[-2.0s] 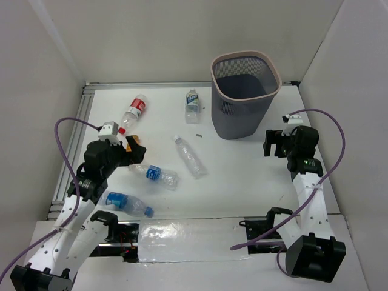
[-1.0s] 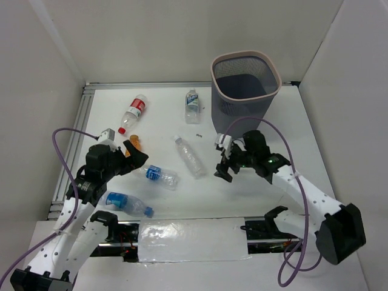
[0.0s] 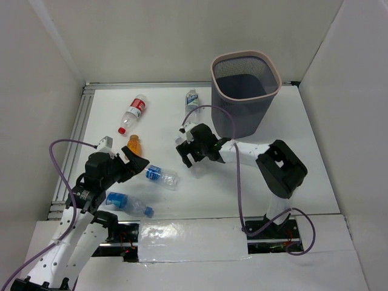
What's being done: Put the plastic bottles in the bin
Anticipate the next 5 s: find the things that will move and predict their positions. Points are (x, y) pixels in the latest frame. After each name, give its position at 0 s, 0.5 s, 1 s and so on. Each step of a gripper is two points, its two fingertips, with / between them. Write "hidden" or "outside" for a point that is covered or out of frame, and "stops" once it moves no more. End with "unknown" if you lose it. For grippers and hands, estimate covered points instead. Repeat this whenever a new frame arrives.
clear unlabeled bottle: (190, 157) (178, 139) (205, 83) (230, 68) (240, 109) hidden hidden hidden hidden hidden hidden
blue-label bottle with white cap: (155, 174) (155, 174) (155, 174) (155, 174) (153, 175) (169, 162) (184, 142) (216, 68) (234, 87) (241, 97) (235, 95)
robot's left gripper: (134, 169)/(148, 161) (142, 177)/(157, 169) (150, 182)/(167, 172) (148, 182)/(164, 171) (149, 183)/(164, 171) (162, 185)/(173, 179) (184, 152)/(196, 149) (220, 70)/(231, 67) (236, 65)/(255, 65) (203, 64)/(226, 65) (116, 146)/(134, 135)
robot's right gripper: (184, 161)/(198, 150) (179, 153)/(186, 146) (175, 76)/(184, 67) (225, 65)/(244, 59) (232, 78)/(249, 69) (232, 104)/(247, 92) (256, 104)/(256, 104) (253, 137)/(253, 137) (246, 155)/(258, 139) (225, 169)/(231, 149) (181, 159)/(188, 144)

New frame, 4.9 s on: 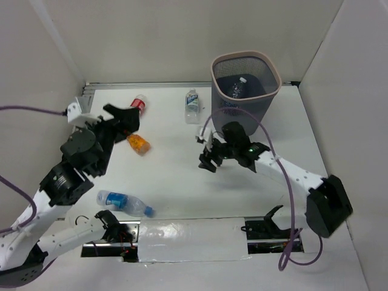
robot's left gripper: (119, 117)/(139, 107) (105, 166)/(122, 157) (111, 176)/(128, 169) (115, 182)/(132, 175) (118, 183)/(134, 176) (127, 166)/(139, 162) (116, 142)/(134, 138) (129, 126)/(144, 129) (135, 128)/(148, 133) (140, 130)/(152, 136) (145, 137)/(158, 144)
robot's right gripper: (198, 166)/(203, 152) (142, 152)/(153, 139) (137, 153)/(150, 141) (138, 150)/(150, 138) (147, 145)/(155, 130) (159, 141)/(161, 135) (175, 148)/(173, 131) (188, 152)/(184, 135) (190, 152)/(186, 134) stops

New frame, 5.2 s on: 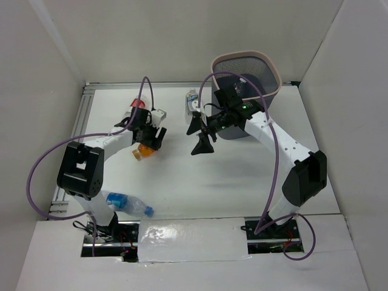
small orange bottle: (145, 150) (149, 157) (164, 120) (201, 66) (230, 73) hidden hidden hidden hidden hidden hidden
blue-label bottle with blue cap: (124, 203) (124, 203) (124, 203) (124, 203) (124, 203) (124, 203) (124, 203) (124, 203) (118, 194) (119, 178) (137, 136)
robot's left gripper: (147, 140)/(160, 147) (150, 149)/(162, 155) (166, 104)/(180, 110) (202, 49)/(214, 54) (231, 58)/(243, 60) (222, 45)/(239, 48) (123, 90)/(144, 98) (105, 119)/(126, 127) (101, 130)/(123, 137) (107, 135)/(128, 142) (110, 136)/(131, 143)
robot's right gripper: (191, 153)/(187, 134) (192, 152)/(188, 137) (194, 160)/(194, 160) (211, 176)/(211, 176) (213, 178)/(210, 165) (209, 181)/(206, 160) (168, 204)/(164, 186) (130, 207)/(133, 190) (126, 211)/(131, 193) (130, 195)/(132, 187) (145, 164)/(147, 157)

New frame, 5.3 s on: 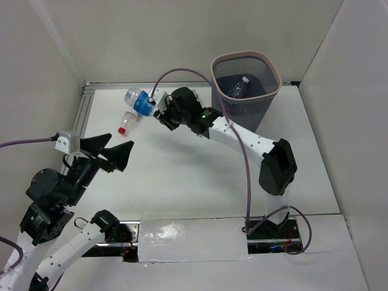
blue-label bottle with blue cap: (149, 107) (186, 62) (230, 48) (244, 85) (240, 104) (238, 106) stops
red-label bottle: (133, 113) (133, 113) (133, 113) (133, 113) (133, 113) (134, 113) (134, 112) (133, 75) (171, 52) (218, 34) (245, 55)
robot's left gripper: (112, 133)/(133, 140) (117, 130)/(138, 136) (123, 131)/(144, 129) (119, 124)/(138, 124) (121, 114)/(140, 116) (123, 112)/(140, 114) (128, 115)/(135, 115) (126, 73)/(134, 73) (168, 55)/(173, 55) (220, 37)/(222, 38) (238, 53)/(248, 54)
robot's right gripper: (160, 122)/(164, 115) (192, 79)/(198, 72) (236, 65)/(244, 60) (241, 76)/(260, 65) (259, 73)/(260, 71) (231, 93)/(245, 74) (188, 73)/(200, 55) (174, 81)/(178, 77) (239, 51)/(244, 49) (265, 71)/(271, 70) (261, 86)/(278, 81)

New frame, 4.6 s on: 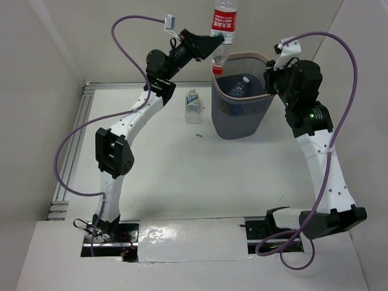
red-label bottle: (223, 32) (248, 58) (244, 74) (240, 91) (235, 107) stops
small bottle with green-blue label: (192, 107) (192, 107) (192, 107) (192, 107) (192, 107) (192, 107) (191, 106) (183, 114) (193, 59) (223, 51) (248, 80)
robot's left gripper: (221, 37)/(223, 37) (237, 55)/(248, 55) (205, 48)/(220, 47) (125, 108)/(144, 111) (116, 145)/(134, 146) (117, 155)/(135, 154) (120, 155)/(138, 154) (121, 155)/(138, 153) (122, 151)/(139, 151) (133, 146)/(149, 147) (142, 143)/(157, 145)
robot's right gripper: (265, 73)/(271, 72) (260, 87)/(278, 81) (236, 90)/(255, 77) (160, 118)/(173, 102) (171, 117)/(188, 108) (182, 112)/(198, 105) (185, 113)/(201, 108) (180, 124)/(191, 117) (158, 93)/(168, 81) (232, 65)/(246, 56) (242, 77)/(258, 68)

